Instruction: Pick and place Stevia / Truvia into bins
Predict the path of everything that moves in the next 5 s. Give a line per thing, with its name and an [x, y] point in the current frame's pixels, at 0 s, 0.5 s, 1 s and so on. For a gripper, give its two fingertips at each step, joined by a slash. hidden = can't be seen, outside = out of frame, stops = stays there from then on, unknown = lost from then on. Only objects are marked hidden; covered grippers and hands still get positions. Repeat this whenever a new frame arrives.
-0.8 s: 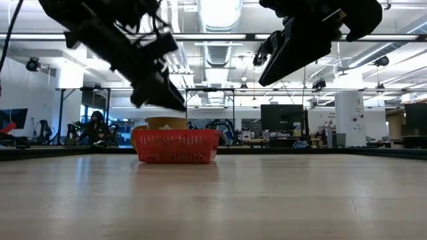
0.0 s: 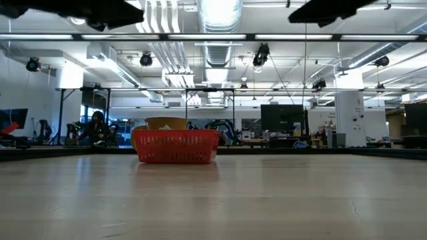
robot's left gripper: [146, 17]/[146, 12] [110, 19]/[109, 12] [107, 28]/[104, 24] [107, 35]/[100, 30] [111, 39]/[105, 33] [113, 50]/[108, 46] [113, 47]/[108, 43] [113, 57]/[109, 54] [112, 66]/[106, 64] [113, 77]/[105, 77] [114, 84]/[107, 85]
robot's right gripper: [288, 19]/[286, 21] [331, 2]/[327, 4] [313, 45]/[311, 47] [326, 31]/[323, 33] [326, 37]/[322, 38] [334, 43]/[329, 45] [350, 28]/[345, 29] [343, 51]/[340, 52] [353, 51]/[349, 52] stops

